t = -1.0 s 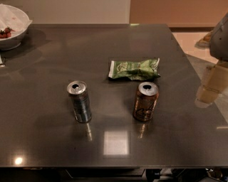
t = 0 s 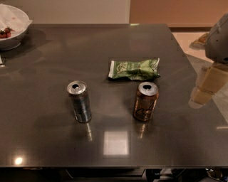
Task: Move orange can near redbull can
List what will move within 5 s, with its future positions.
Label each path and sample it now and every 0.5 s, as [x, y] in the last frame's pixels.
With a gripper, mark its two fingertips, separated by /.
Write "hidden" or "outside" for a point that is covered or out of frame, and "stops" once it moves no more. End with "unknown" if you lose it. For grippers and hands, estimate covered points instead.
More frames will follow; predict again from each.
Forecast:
orange soda can: [146, 102] [146, 102] [146, 102] [146, 102] [145, 102] [141, 101] [131, 95] [119, 92] [109, 94] [105, 100] [102, 103]
robot gripper: [193, 105]/[191, 46] [179, 109]/[176, 53] [164, 115]/[160, 63] [156, 116]/[151, 72] [145, 107]/[142, 86] [141, 105]/[137, 85] [131, 99]/[128, 78] [118, 96]/[116, 75] [108, 98]/[105, 77] [103, 104]/[101, 82] [99, 108]/[97, 86]

